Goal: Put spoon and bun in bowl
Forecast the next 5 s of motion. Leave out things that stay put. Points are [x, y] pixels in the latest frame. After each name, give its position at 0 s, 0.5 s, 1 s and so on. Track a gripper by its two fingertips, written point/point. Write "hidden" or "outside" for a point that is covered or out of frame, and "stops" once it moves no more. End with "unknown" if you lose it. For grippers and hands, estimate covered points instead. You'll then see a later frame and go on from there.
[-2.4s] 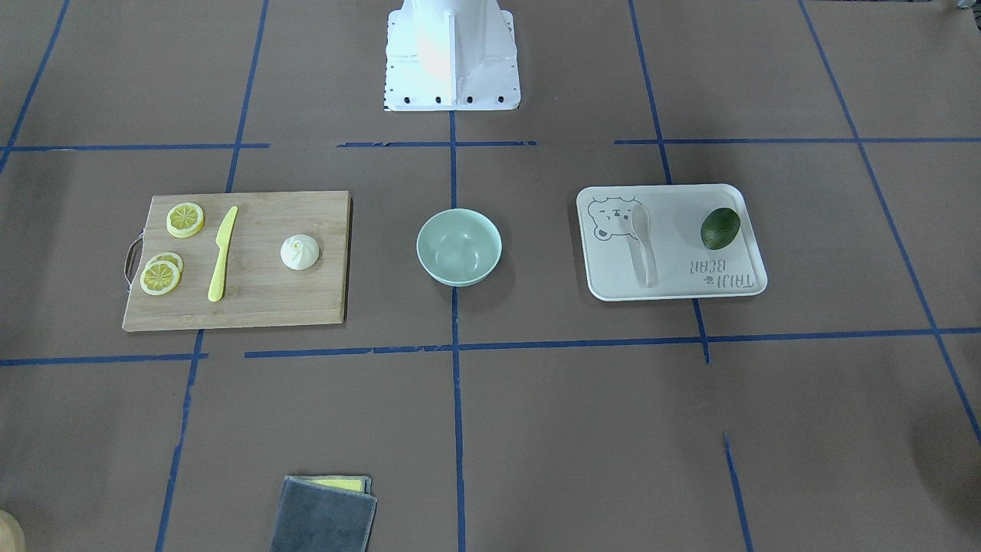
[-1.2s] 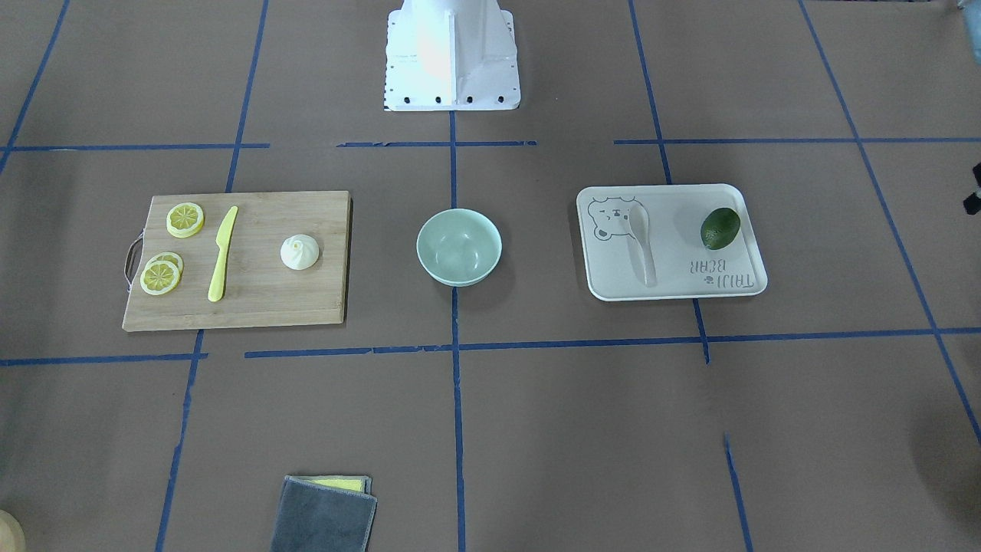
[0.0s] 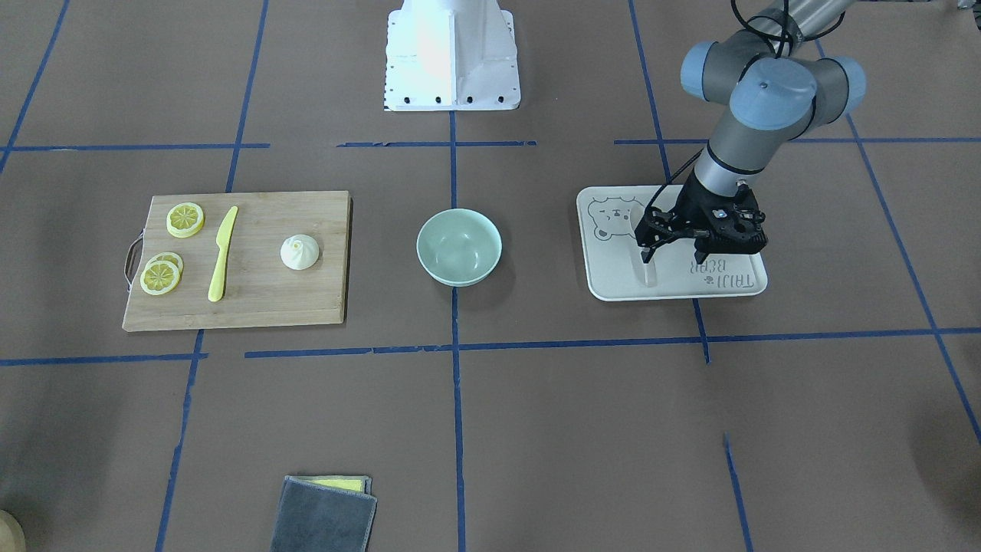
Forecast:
white spoon: [644, 242] [644, 242] [644, 242] [644, 242] [644, 242] [617, 233] [587, 223] [557, 218] [531, 221] [504, 225] [472, 239]
robot's left gripper: [697, 263]/[648, 261] [667, 262]/[623, 262] [662, 264]/[626, 264] [656, 264]/[633, 265] [649, 264]/[640, 264] [647, 245]/[638, 245] [616, 244]/[606, 244] [565, 238]/[556, 239] [536, 245]/[527, 246] [513, 253]/[504, 255] [485, 270]/[476, 272]
robot's right gripper: outside outside [3, 242]/outside [13, 239]/outside [20, 239]/outside [77, 239]/[12, 243] [206, 246]/[146, 248] [278, 248]/[221, 249] [321, 253]/[267, 256] [327, 251]/[277, 254] [317, 253]/[300, 254]

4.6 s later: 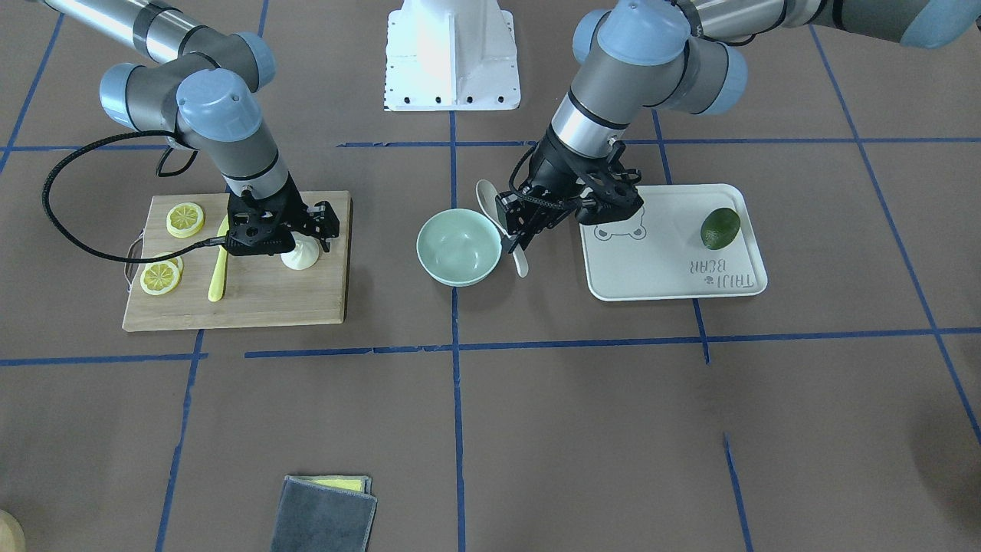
white spoon: [501, 225] [468, 241] [458, 253] [462, 262] stops
white bun: [300, 251] [305, 254] [306, 255] [305, 255] [342, 252] [395, 248] [444, 244] [461, 238] [476, 232] [480, 230] [469, 233]
robot's left gripper: [511, 254]/[502, 256] [480, 272]/[472, 274] [468, 275]/[459, 277] [476, 277]/[466, 278] [508, 274]/[463, 280] [592, 285]/[539, 289] [710, 292]/[647, 293] [852, 302]/[780, 299] [978, 295]/[895, 290] outside/[919, 284] outside/[974, 272]
robot's right gripper: [326, 251]/[279, 254] [316, 253]/[301, 254] [313, 252]/[301, 253] [311, 253]/[303, 253] [330, 250]/[322, 251] [389, 242]/[381, 244] [449, 242]/[441, 243] [472, 233]/[460, 235] [498, 223]/[445, 232] [495, 229]/[439, 238] [490, 233]/[434, 242]

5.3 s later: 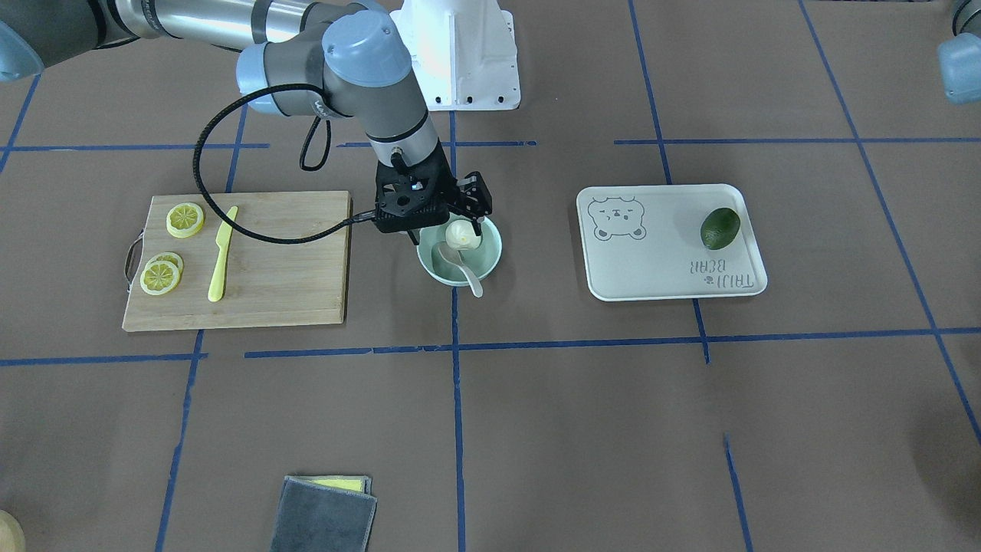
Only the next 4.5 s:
robot's right gripper: [477, 236]/[420, 245] [383, 247]/[321, 256] [232, 257]/[163, 271] [40, 253]/outside outside outside outside stops

